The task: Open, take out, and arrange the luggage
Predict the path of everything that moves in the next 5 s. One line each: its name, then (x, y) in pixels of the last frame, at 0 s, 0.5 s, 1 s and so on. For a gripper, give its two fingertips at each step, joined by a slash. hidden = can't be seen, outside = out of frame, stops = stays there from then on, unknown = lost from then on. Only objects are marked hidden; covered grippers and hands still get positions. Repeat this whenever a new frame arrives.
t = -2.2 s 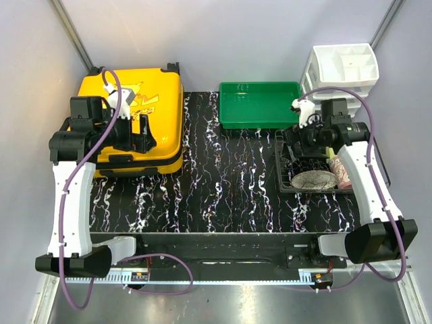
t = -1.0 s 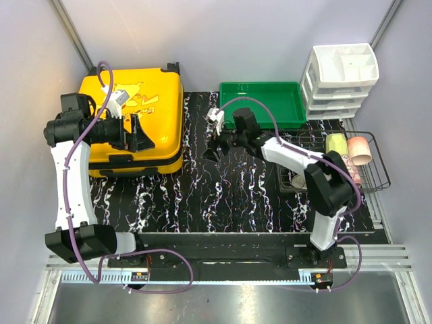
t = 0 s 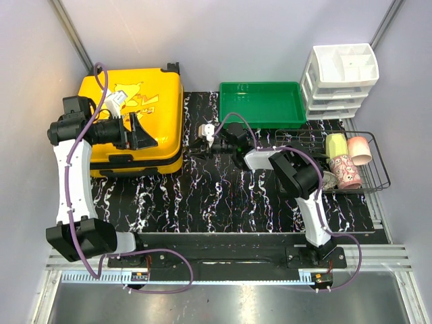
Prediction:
yellow Pikachu suitcase: (126, 122) (126, 122) (126, 122) (126, 122) (126, 122) (126, 122) (126, 122) (128, 122) (140, 122) (156, 123) (160, 124)
robot's left gripper: (143, 141)/(157, 142) (145, 142)/(158, 143) (146, 144)/(159, 145) (140, 147)/(156, 149) (73, 129)/(97, 125) (56, 139)/(81, 132) (55, 134)/(55, 134) (65, 141)/(65, 141) (95, 148)/(95, 148) (109, 156)/(109, 156) (117, 158)/(117, 158)
robot's right gripper: (187, 154)/(187, 148) (185, 154)/(186, 147) (182, 151)/(182, 149) (180, 157)/(180, 157) (183, 156)/(183, 156) (183, 156)/(183, 156) (183, 156)/(183, 156) (183, 156)/(183, 156) (207, 143)/(207, 143) (216, 146)/(216, 146) (213, 157)/(213, 157)

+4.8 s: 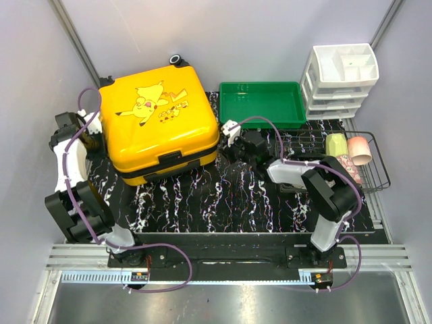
yellow Pikachu suitcase: (159, 124) (164, 125) (164, 125) (164, 125) (164, 125) (164, 125) (168, 131) (168, 137) (166, 140) (164, 135) (163, 134)
robot's left gripper: (112, 157)/(112, 157) (117, 161)/(122, 160) (109, 162)/(121, 159) (81, 98)/(102, 93) (88, 100)/(106, 88) (98, 90)/(114, 79) (107, 94)/(114, 89) (100, 109)/(106, 102) (95, 117)/(98, 112) (102, 155)/(108, 144) (97, 157)/(110, 144)
robot's right gripper: (217, 150)/(217, 150) (204, 163)/(204, 163) (198, 165)/(198, 165) (201, 164)/(201, 164) (201, 164)/(201, 164) (201, 164)/(201, 164) (208, 168)/(208, 168) (210, 174)/(210, 174) (194, 186)/(194, 186) (188, 177)/(188, 177) (186, 180)/(186, 180)

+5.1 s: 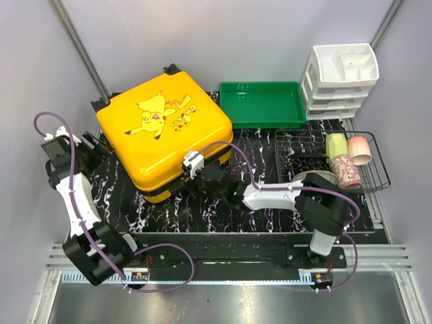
yellow Pikachu suitcase: (163, 134) (163, 134) (163, 134) (163, 134) (163, 134) (163, 134) (163, 134) (163, 134) (169, 140) (162, 140) (154, 133)
robot's left gripper: (100, 161)/(113, 148) (106, 169)/(117, 156) (110, 173)/(120, 160) (111, 172)/(120, 159) (111, 172)/(121, 159) (93, 129)/(113, 120) (98, 96)/(119, 90) (88, 85)/(110, 83) (81, 104)/(104, 107) (65, 118)/(92, 119) (76, 122)/(104, 128)
robot's right gripper: (183, 182)/(183, 182) (169, 190)/(169, 190) (151, 198)/(151, 198) (144, 197)/(144, 197) (128, 200)/(132, 194) (148, 214)/(159, 191) (198, 187)/(214, 175) (218, 180)/(235, 179) (221, 177)/(238, 177) (218, 178)/(231, 176) (204, 159)/(215, 154)

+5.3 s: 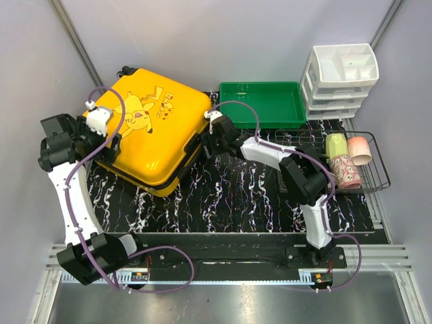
yellow Pikachu suitcase: (149, 130) (148, 127) (150, 121) (160, 108) stops
robot's left gripper: (97, 140)/(120, 150) (121, 175)/(135, 187) (143, 166)/(156, 174) (172, 142)/(184, 151) (153, 145)/(172, 152) (178, 162)/(190, 163) (194, 158)/(203, 157) (198, 152)/(205, 152) (201, 151)/(201, 151) (179, 154)/(179, 154) (142, 155)/(142, 155)
robot's right gripper: (204, 152)/(216, 147) (205, 137)/(218, 132) (213, 128)/(227, 122) (231, 139)/(245, 136) (215, 152)/(225, 149) (221, 146)/(231, 144) (230, 140)/(241, 138) (235, 143)/(246, 142) stops

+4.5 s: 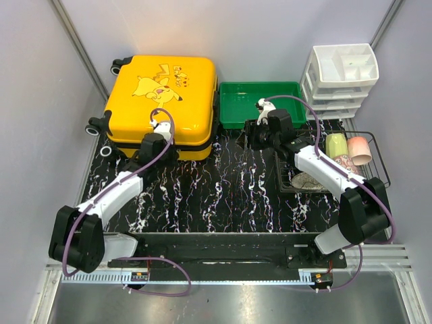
yellow Pikachu suitcase: (160, 108) (158, 110) (153, 115) (151, 117) (151, 117) (151, 117) (151, 117) (152, 117) (153, 117) (151, 118) (150, 119)
robot's left gripper: (177, 155)/(177, 155) (139, 155)/(139, 155) (109, 156)/(109, 156) (109, 155)/(109, 155) (109, 154)/(109, 154) (109, 154)/(109, 154) (108, 155)/(108, 155) (97, 152)/(97, 152) (95, 149)/(95, 149) (89, 148)/(89, 148) (90, 149)/(90, 149)
robot's right gripper: (237, 142)/(248, 141) (236, 141)/(247, 139) (228, 127)/(238, 122) (183, 146)/(192, 134) (205, 137)/(215, 139) (203, 138)/(211, 143) (206, 141)/(206, 141) (211, 140)/(211, 140) (215, 136)/(215, 136) (247, 127)/(247, 127) (218, 133)/(224, 135)

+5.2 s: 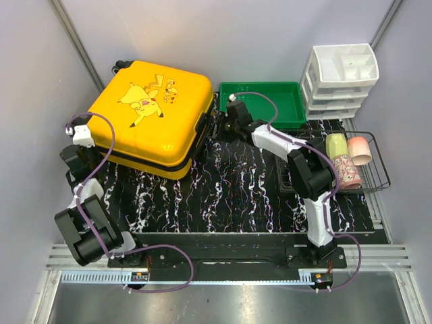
yellow Pikachu suitcase: (149, 119) (149, 119) (149, 119) (149, 120) (151, 119) (151, 119) (155, 118) (162, 117) stops
robot's left gripper: (90, 150)/(90, 150) (90, 150)/(90, 150) (91, 151)/(91, 151) (91, 155)/(91, 155) (91, 154)/(91, 154) (87, 151)/(87, 151) (90, 146)/(91, 146) (66, 147)/(86, 149) (60, 137)/(83, 150) (89, 120)/(109, 131) (98, 151)/(113, 162)
robot's right gripper: (209, 136)/(216, 138) (202, 136)/(210, 138) (202, 139)/(209, 142) (212, 140)/(212, 140) (217, 137)/(217, 137) (218, 136)/(218, 136) (223, 132)/(223, 132) (233, 126)/(233, 126) (231, 126)/(231, 126) (229, 127)/(230, 127) (227, 128)/(229, 127)

